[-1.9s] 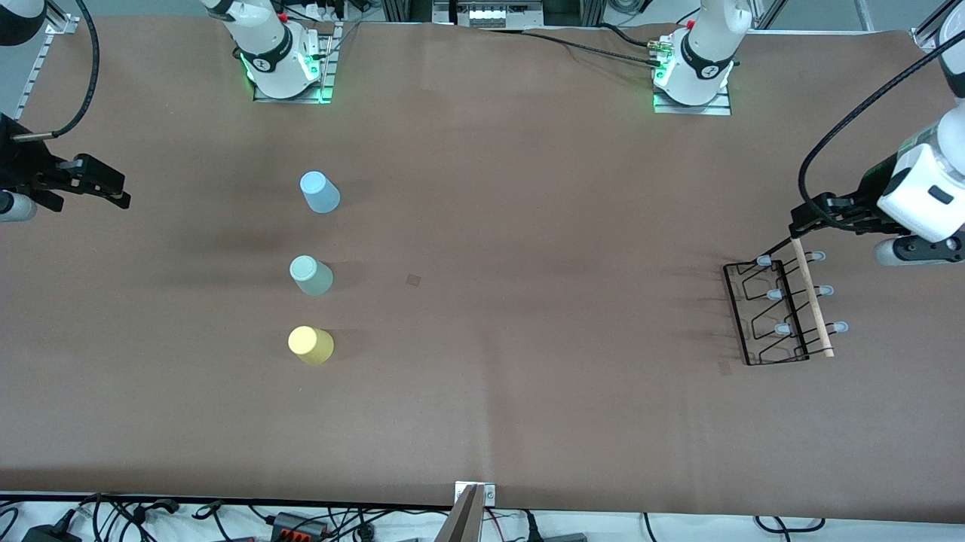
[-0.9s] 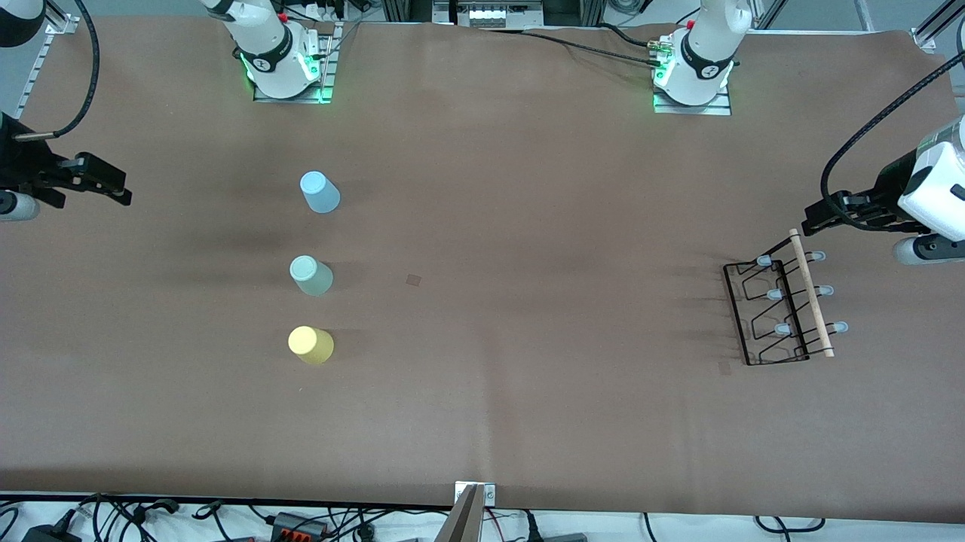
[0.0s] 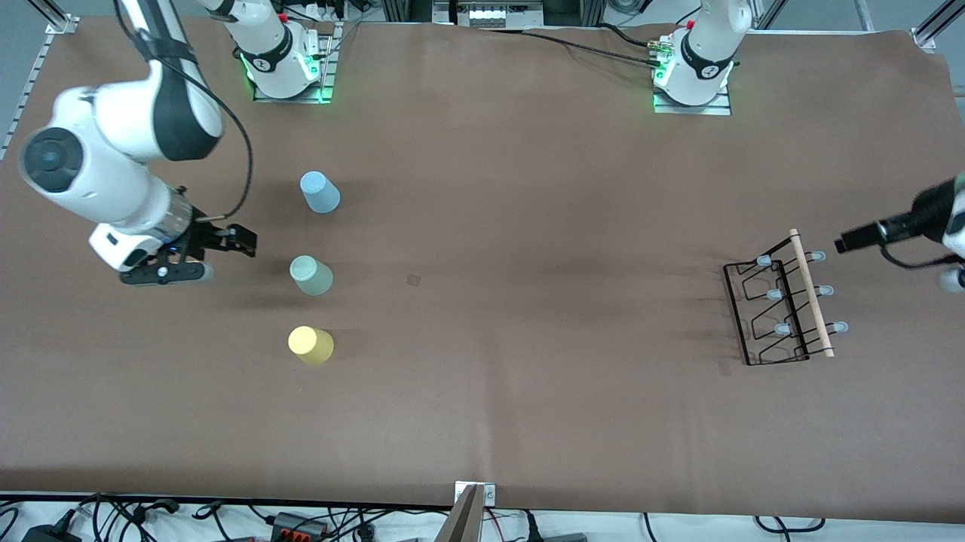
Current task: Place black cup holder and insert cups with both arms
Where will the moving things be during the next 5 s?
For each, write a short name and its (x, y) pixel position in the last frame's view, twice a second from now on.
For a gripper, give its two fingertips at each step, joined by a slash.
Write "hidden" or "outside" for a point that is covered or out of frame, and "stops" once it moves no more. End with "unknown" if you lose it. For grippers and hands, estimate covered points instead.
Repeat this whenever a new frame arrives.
black wire cup holder with wooden handle: (781, 304) (781, 304) (781, 304) (788, 303) (787, 305) (747, 303) (664, 289) (580, 275) (535, 269) (512, 265) (508, 270)
pale green cup: (311, 274) (311, 274) (312, 275) (313, 275) (314, 276) (304, 275) (278, 269) (251, 263) (236, 254) (225, 248) (245, 242)
robot's left gripper: (839, 247)/(893, 235) (832, 289)/(875, 275) (802, 290)/(835, 285) (800, 294)/(808, 293) (827, 296)/(831, 296) (739, 298)/(744, 298) (618, 269)/(622, 270) (573, 263)/(576, 263) (536, 254)/(540, 254) (511, 250)/(515, 250) (504, 252)/(508, 252)
robot's right gripper: (203, 256)/(250, 252) (248, 269)/(290, 268) (282, 275)/(321, 273) (285, 274)/(324, 272) (293, 275)/(319, 273) (289, 273)/(316, 271) (261, 269)/(290, 266) (224, 261)/(254, 257) (206, 253)/(238, 249) (195, 248)/(228, 244) (215, 240)/(249, 238)

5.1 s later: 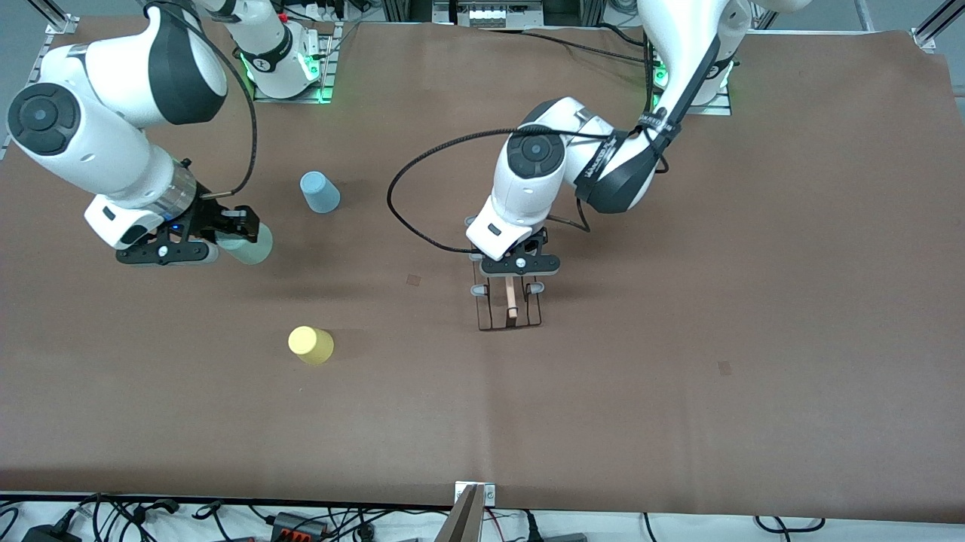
pale green cup: (247, 241) (262, 239) (262, 241) (264, 241) (264, 241) (344, 225) (427, 209) (451, 207) (466, 210) (469, 222) (471, 229)
robot's left gripper: (503, 252)/(507, 252) (506, 249)/(510, 248) (504, 248)/(508, 248) (500, 247)/(506, 246) (483, 246)/(520, 244) (524, 257)/(573, 253) (677, 290)/(731, 288) (766, 278)/(823, 276) (806, 232)/(868, 234) (800, 193)/(863, 196) (805, 191)/(869, 193)
robot's right gripper: (217, 239)/(251, 238) (235, 237)/(268, 237) (236, 239)/(269, 238) (237, 239)/(270, 239) (237, 240)/(271, 239) (305, 223)/(336, 226) (423, 193)/(453, 199) (443, 194)/(472, 199) (446, 201)/(474, 207) (438, 207)/(480, 215) (331, 250)/(378, 253)

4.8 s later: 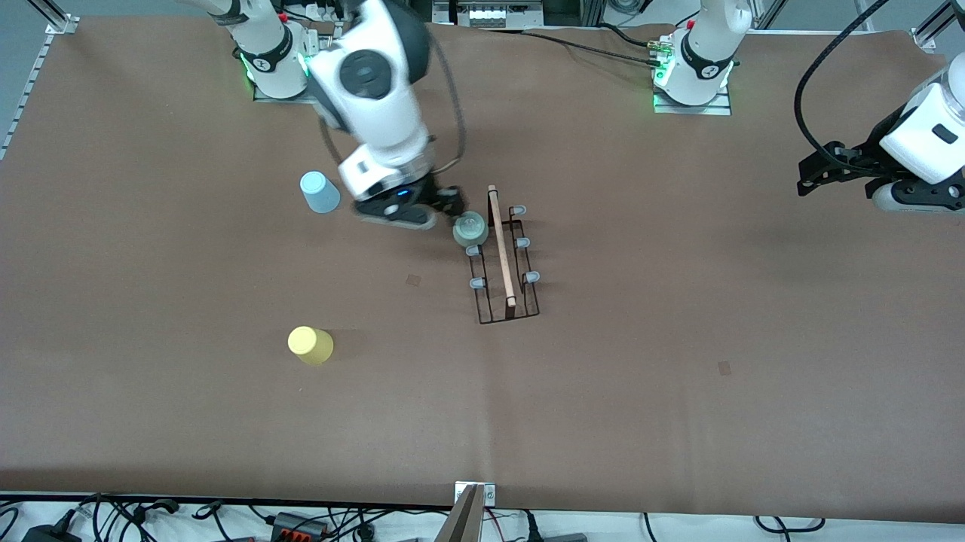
yellow cup: (311, 345) (311, 345) (311, 345) (311, 345) (313, 344) (355, 318) (446, 275) (461, 284) (476, 292) stops
robot's left gripper: (801, 190)/(864, 193) (810, 192)/(873, 194) (829, 198)/(893, 198) (823, 198)/(886, 199) (819, 198)/(882, 199) stops
robot's right gripper: (409, 215)/(452, 222) (256, 299)/(302, 297) (275, 338)/(317, 335) (285, 342)/(325, 339) (291, 346)/(320, 344) (331, 307)/(363, 307) (440, 266)/(473, 266) (458, 279)/(491, 278) (437, 287)/(482, 288) (299, 277)/(351, 288) (71, 222)/(125, 237)

